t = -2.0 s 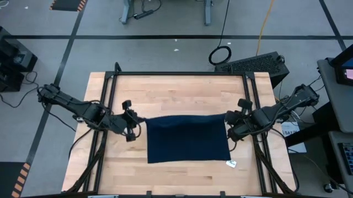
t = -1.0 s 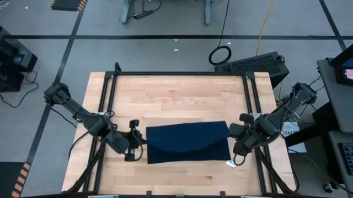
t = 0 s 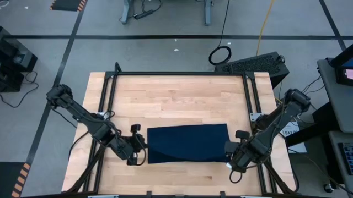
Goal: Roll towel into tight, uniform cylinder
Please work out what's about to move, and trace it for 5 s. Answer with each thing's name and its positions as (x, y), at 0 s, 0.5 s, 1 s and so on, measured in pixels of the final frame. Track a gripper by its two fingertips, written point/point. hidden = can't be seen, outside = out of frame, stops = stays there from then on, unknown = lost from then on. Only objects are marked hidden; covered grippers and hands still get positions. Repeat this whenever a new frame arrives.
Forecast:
robot's left gripper: (148, 147)/(148, 147) (149, 148)/(149, 149) (150, 148)/(150, 148) (150, 148)/(150, 148) (149, 149)/(149, 149) (149, 147)/(149, 154) (146, 165)/(145, 171) (148, 163)/(147, 168) (149, 163)/(149, 163) (148, 152)/(148, 152) (150, 150)/(150, 151)
robot's right gripper: (234, 153)/(234, 153) (232, 161)/(232, 161) (231, 165)/(231, 164) (230, 167)/(230, 161) (215, 170)/(214, 167) (214, 168)/(213, 166) (211, 166)/(211, 164) (208, 166)/(208, 165) (217, 171)/(217, 168) (225, 177)/(225, 172) (232, 170)/(232, 164)

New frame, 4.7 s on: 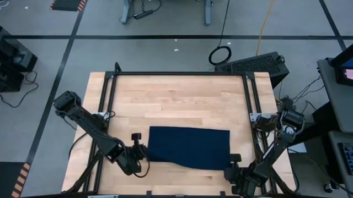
navy blue towel: (190, 147) (190, 147) (190, 146) (191, 145) (191, 146) (191, 146) (190, 145) (187, 140) (186, 139) (186, 139) (185, 136)
robot's left gripper: (149, 151)/(149, 151) (150, 150)/(150, 151) (150, 150)/(150, 151) (150, 150)/(150, 151) (150, 150)/(150, 150) (153, 150)/(153, 151) (152, 130)/(152, 130) (152, 106)/(152, 106) (158, 98)/(158, 99) (152, 111)/(152, 111) (148, 112)/(148, 112)
robot's right gripper: (226, 175)/(226, 170) (231, 168)/(231, 162) (230, 168)/(230, 164) (232, 165)/(232, 164) (233, 166)/(233, 166) (231, 165)/(231, 165) (235, 146)/(235, 146) (232, 134)/(232, 134) (232, 134)/(232, 134) (232, 135)/(232, 135) (231, 132)/(231, 132)

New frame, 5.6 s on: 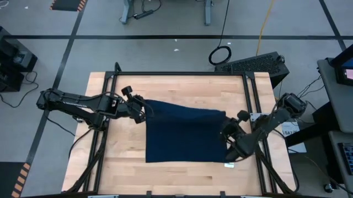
navy blue towel: (185, 133) (185, 133) (185, 137) (186, 139) (186, 140) stops
robot's left gripper: (144, 100)/(145, 100) (143, 101)/(143, 101) (145, 115)/(145, 115) (142, 128)/(142, 128) (144, 139)/(144, 139) (146, 144)/(146, 145) (147, 151)/(147, 152) (146, 153)/(146, 154) (145, 156)/(145, 157) (145, 154)/(145, 160) (148, 153)/(147, 163)
robot's right gripper: (223, 114)/(223, 114) (225, 112)/(225, 112) (223, 121)/(223, 121) (224, 127)/(224, 127) (225, 128)/(225, 128) stops

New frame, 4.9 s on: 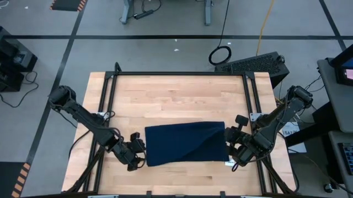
robot's left gripper: (147, 150)/(147, 160) (148, 166)/(147, 171) (149, 165)/(148, 168) (150, 164)/(150, 166) (149, 158)/(149, 158) (144, 121)/(144, 121) (142, 109)/(142, 109) (144, 126)/(144, 126) (141, 136)/(141, 136) (141, 144)/(141, 144) (144, 150)/(144, 150)

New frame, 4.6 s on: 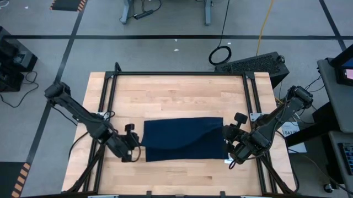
robot's left gripper: (141, 145)/(141, 145) (144, 150)/(144, 150) (146, 153)/(146, 153) (145, 155)/(145, 155) (146, 158)/(146, 158) (147, 159)/(146, 161) (148, 158)/(147, 163) (151, 162)/(150, 166) (150, 164)/(150, 164) (146, 165)/(146, 165) (144, 166)/(144, 166)

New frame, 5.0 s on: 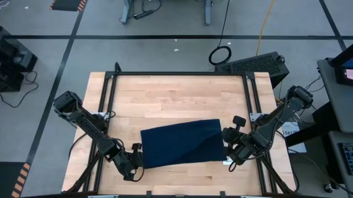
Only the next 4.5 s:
robot's left gripper: (144, 166)/(144, 166) (142, 165)/(142, 165) (139, 160)/(139, 160) (136, 132)/(136, 132) (133, 136)/(133, 136) (135, 146)/(135, 146) (138, 150)/(138, 150) (139, 148)/(139, 148) (138, 151)/(138, 151) (139, 152)/(139, 152)

